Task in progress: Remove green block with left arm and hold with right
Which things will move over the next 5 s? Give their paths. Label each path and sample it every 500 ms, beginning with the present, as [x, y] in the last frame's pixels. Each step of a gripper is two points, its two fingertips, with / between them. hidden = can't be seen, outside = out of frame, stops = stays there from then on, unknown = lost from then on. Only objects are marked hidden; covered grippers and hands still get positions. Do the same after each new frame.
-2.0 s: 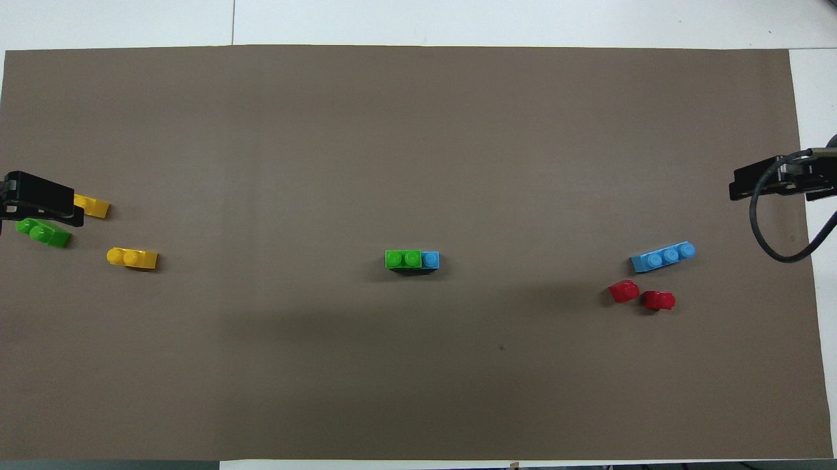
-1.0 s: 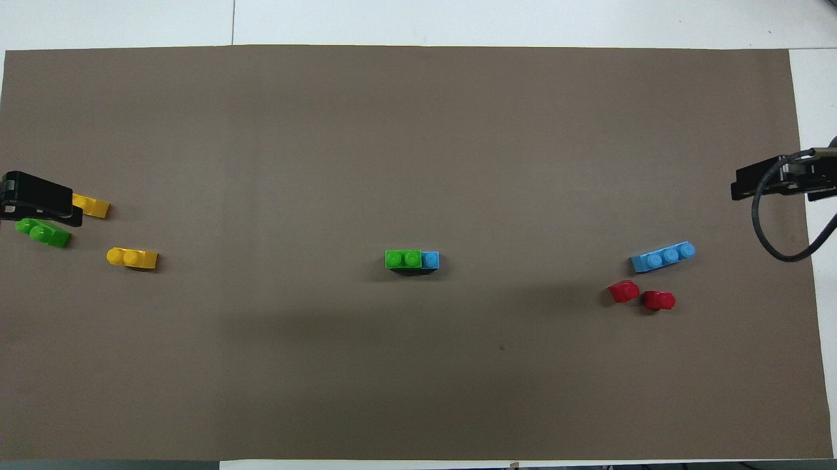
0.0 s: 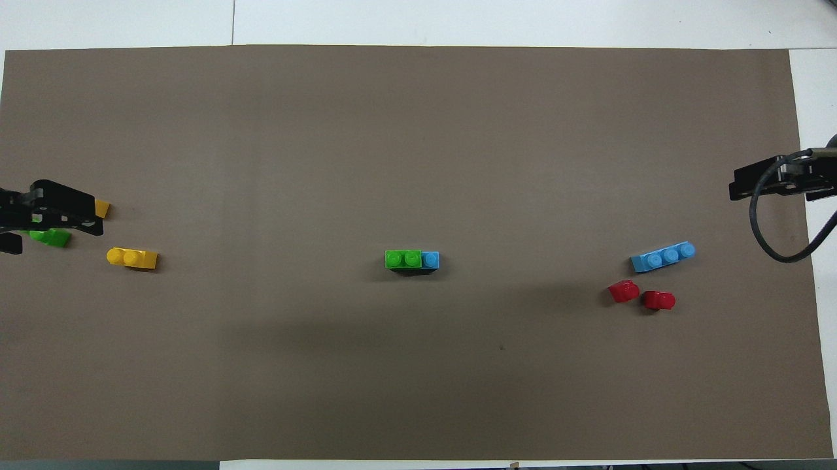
robot's left gripper: [94, 226]/[18, 244] [168, 202]/[118, 257] [220, 196]/[197, 263] [278, 213]/[269, 279] [340, 217]/[345, 275] [371, 224]/[380, 277] [385, 240]/[394, 290] [394, 244]/[403, 292] [392, 242]/[401, 289] stops
robot's right gripper: [807, 192]/[735, 191] [768, 203]/[698, 185] [656, 241]/[613, 191] [567, 255]/[544, 200] [517, 265]/[506, 211] [485, 268]/[479, 215] [468, 274]/[464, 224] [460, 278]/[457, 230] [443, 277]/[441, 230] [435, 278]/[433, 232] [435, 275]/[433, 232]

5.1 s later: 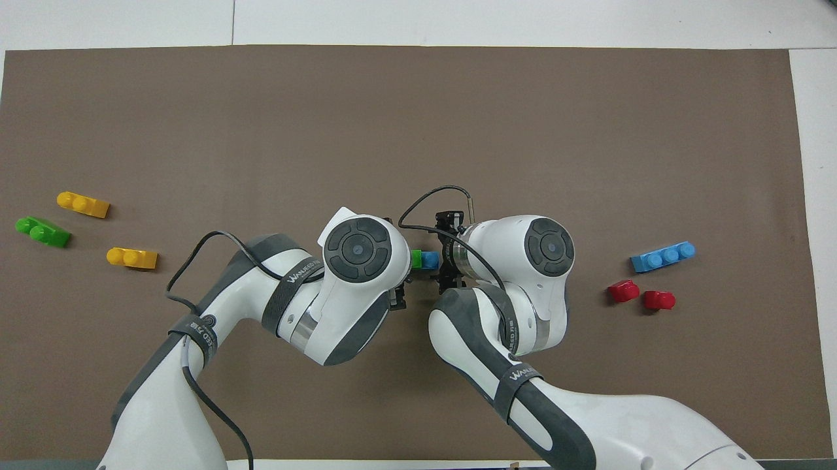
green toy block: [404, 260] [404, 259] [402, 259] [400, 258] [399, 255] [370, 243] [294, 223] [210, 210] [163, 211] [145, 205] [144, 198]
long blue toy block: [413, 261] [413, 259] [411, 260] [411, 260] [411, 256] [416, 243] [506, 210] [596, 212] [606, 217] stops
robot's left gripper: [389, 240]/[397, 287] [389, 239]/[397, 285] [389, 238]/[398, 285] [392, 250]/[395, 270] [391, 246]/[394, 264] [363, 234]/[367, 253] [285, 213]/[287, 232] [206, 198]/[203, 217] [159, 198]/[152, 215] [142, 190]/[134, 206] [144, 186]/[138, 202]
robot's right gripper: [435, 274]/[433, 233] [432, 265]/[431, 243] [430, 264]/[428, 247] [429, 265]/[427, 248] [429, 261]/[427, 244] [436, 247]/[434, 231] [523, 210]/[519, 193] [613, 215]/[609, 198] [621, 221]/[617, 205] [622, 220]/[617, 203] [631, 223]/[623, 180]

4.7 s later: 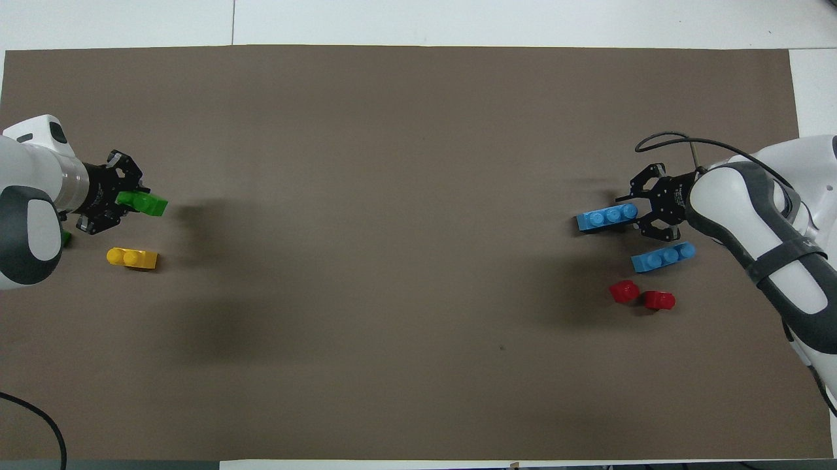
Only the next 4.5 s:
green toy block: [141, 202] [145, 197] [149, 191] stops
robot's left gripper: [141, 188]/[134, 204] [143, 184]/[138, 200] [149, 177]/[144, 193] [151, 170]/[142, 198] [140, 154]/[126, 198] [137, 154]/[100, 194] [124, 169]/[65, 194] [112, 195]/[44, 211] [98, 210]/[26, 225] [102, 218]/[31, 233]
robot's right gripper: [622, 221]/[618, 201] [635, 220]/[626, 173] [682, 205]/[658, 156] [752, 203]/[696, 174] [784, 206]/[714, 206] stops

